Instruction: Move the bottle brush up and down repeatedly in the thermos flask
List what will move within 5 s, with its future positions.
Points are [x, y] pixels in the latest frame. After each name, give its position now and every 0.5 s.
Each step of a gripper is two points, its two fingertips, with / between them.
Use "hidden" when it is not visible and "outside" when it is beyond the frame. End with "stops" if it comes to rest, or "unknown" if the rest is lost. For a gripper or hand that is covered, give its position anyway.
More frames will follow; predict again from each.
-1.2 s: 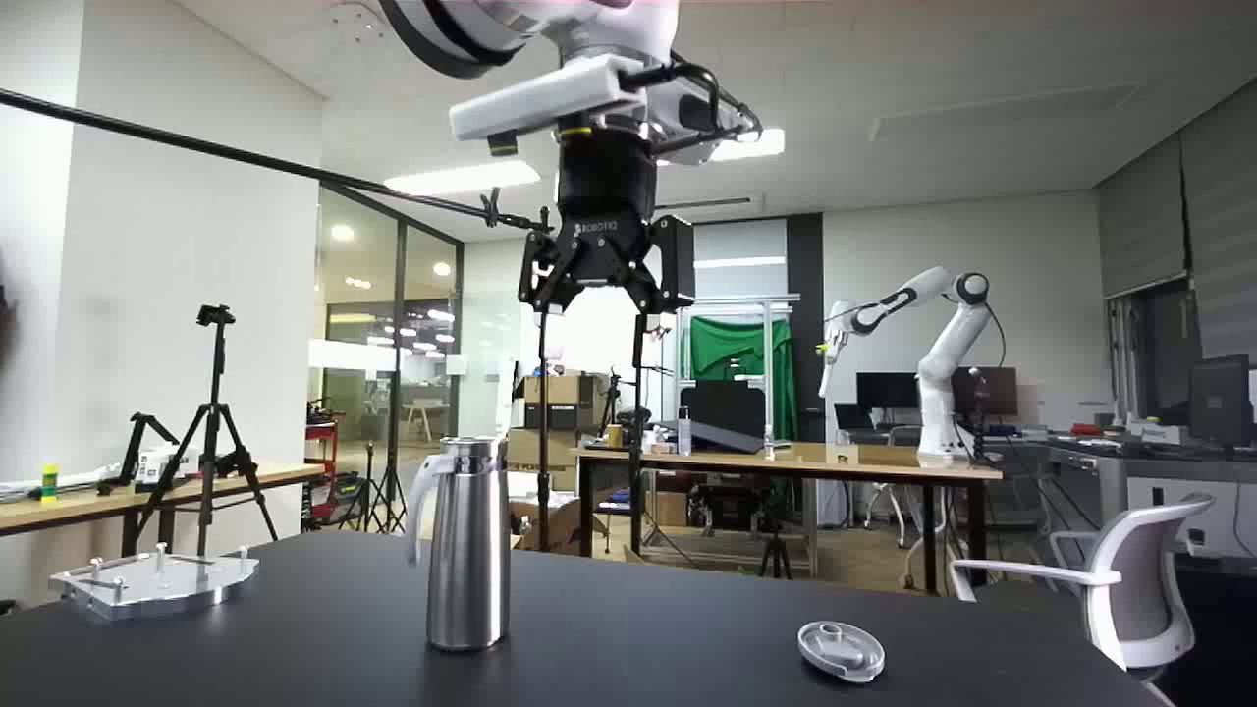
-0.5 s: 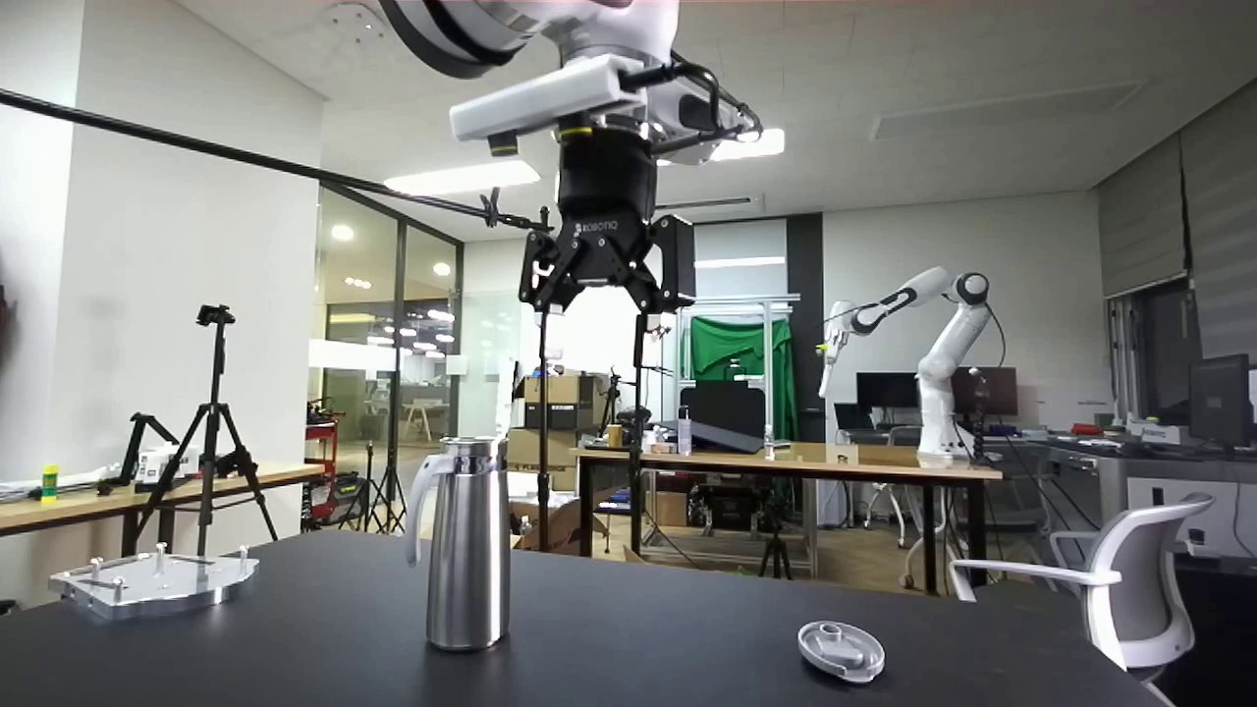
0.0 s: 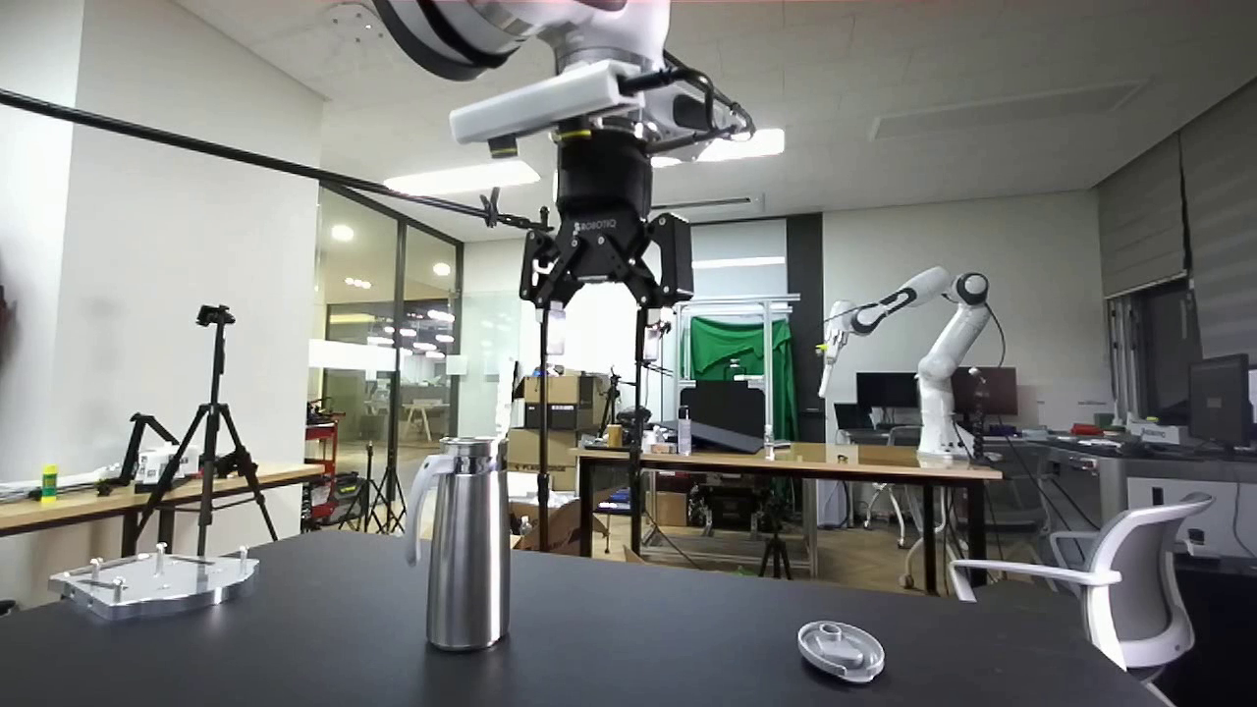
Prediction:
white bottle brush with blue sponge head: [485, 497] [485, 497] [485, 497] [485, 497] [485, 497] [485, 496] [483, 456] [479, 382] [483, 463] [470, 449] [464, 433]
gripper: [644, 362]/[557, 357] [624, 307]/[549, 311] [557, 298]/[497, 301] [527, 340]/[471, 340] [530, 394]/[481, 393] [515, 406]/[495, 405] [509, 385]/[500, 384] [504, 283]/[494, 282] [523, 352]/[512, 352] [499, 394]/[488, 394] [478, 298]/[466, 299]

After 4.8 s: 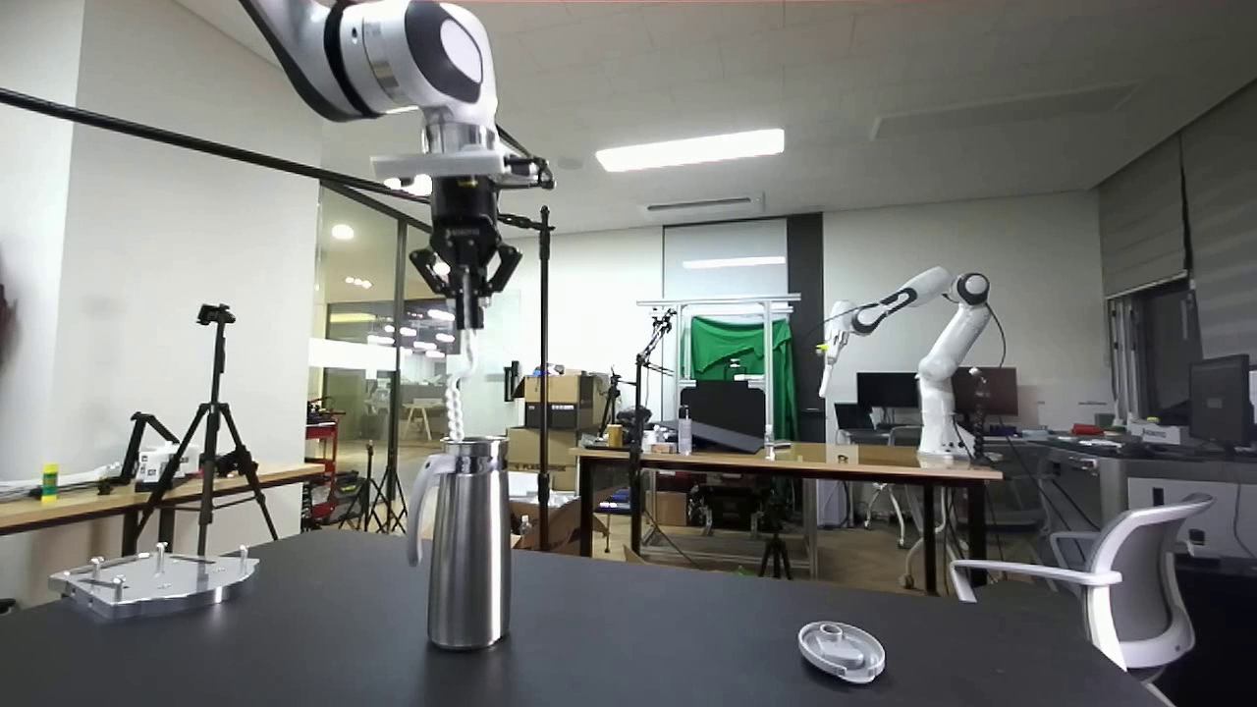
white bottle brush with blue sponge head: [462, 430] [468, 439] [471, 487] [473, 465] [476, 444] [478, 425] [480, 437] [484, 487] [488, 489] [492, 491] [492, 472]
gripper: [478, 329]/[466, 329] [487, 345]/[475, 345] [485, 392]/[473, 392] [491, 301]/[480, 302] [497, 408]/[486, 408] [492, 299]/[481, 299] [499, 357]/[488, 358] [498, 373]/[487, 373] [507, 275]/[496, 276] [508, 392]/[497, 392] [501, 362]/[489, 363]

